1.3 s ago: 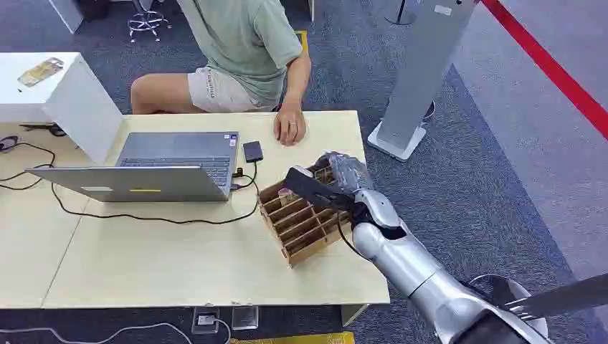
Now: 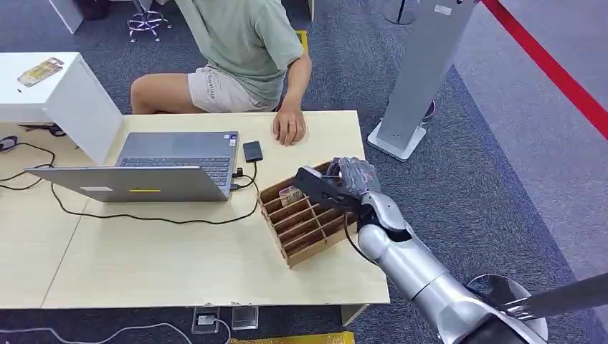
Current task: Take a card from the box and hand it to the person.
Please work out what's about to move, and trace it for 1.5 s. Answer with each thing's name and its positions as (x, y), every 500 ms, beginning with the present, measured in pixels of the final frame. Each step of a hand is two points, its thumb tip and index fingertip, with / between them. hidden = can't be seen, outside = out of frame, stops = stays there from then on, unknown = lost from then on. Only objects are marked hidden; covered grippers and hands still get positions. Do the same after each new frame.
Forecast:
five-fingered robot hand: (330, 184)/(326, 175) (328, 176)/(323, 168) (335, 150)/(331, 143) (308, 135)/(306, 125)
human hand on the left: outside outside (199, 94)/(193, 105) (202, 106)/(196, 114)

